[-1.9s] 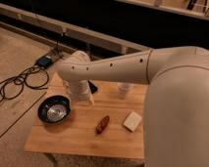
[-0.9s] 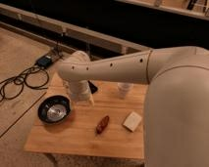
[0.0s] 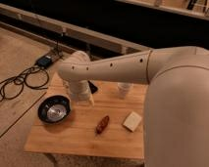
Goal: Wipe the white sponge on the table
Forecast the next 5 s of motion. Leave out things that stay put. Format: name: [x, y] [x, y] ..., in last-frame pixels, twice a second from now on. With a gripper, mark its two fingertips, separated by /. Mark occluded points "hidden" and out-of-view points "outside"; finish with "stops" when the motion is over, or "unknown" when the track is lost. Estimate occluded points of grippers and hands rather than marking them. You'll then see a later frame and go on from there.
robot's right gripper: [74, 111]/[94, 109] [74, 111]/[94, 109] [74, 111]/[94, 109] [74, 111]/[94, 109] [93, 111]/[112, 110] [114, 119]/[133, 119] [120, 125]/[139, 125] [123, 124]/[141, 124] [123, 122]/[140, 123] [125, 120]/[141, 122] [125, 120]/[141, 122]

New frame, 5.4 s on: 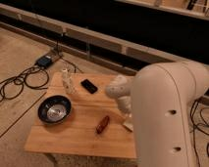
white sponge: [132, 122] [135, 124] [137, 127] [138, 121] [134, 115] [123, 115] [117, 122] [126, 129] [136, 125] [131, 120] [118, 116]
robot's right gripper: [126, 121]/[142, 123] [130, 123]/[135, 124] [133, 125]/[134, 125] [134, 120]/[135, 121] [131, 115]/[133, 116] [119, 114]/[121, 114] [110, 121]/[111, 121] [122, 128]/[123, 129] [135, 123]/[137, 123] [130, 115]/[131, 116] [115, 114]/[116, 114]

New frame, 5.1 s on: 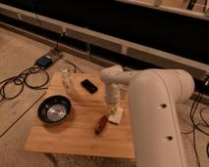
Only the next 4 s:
white sponge: [116, 116] [113, 126] [126, 133] [135, 127] [136, 119] [124, 115] [114, 120] [118, 124] [124, 125]
robot's right gripper: [112, 115]/[113, 116] [109, 125]/[110, 125] [122, 132]/[124, 132] [135, 128]/[136, 128] [133, 118]/[134, 118] [120, 111]/[121, 111] [109, 120]/[110, 120] [115, 130]/[117, 130] [122, 129]/[129, 130]

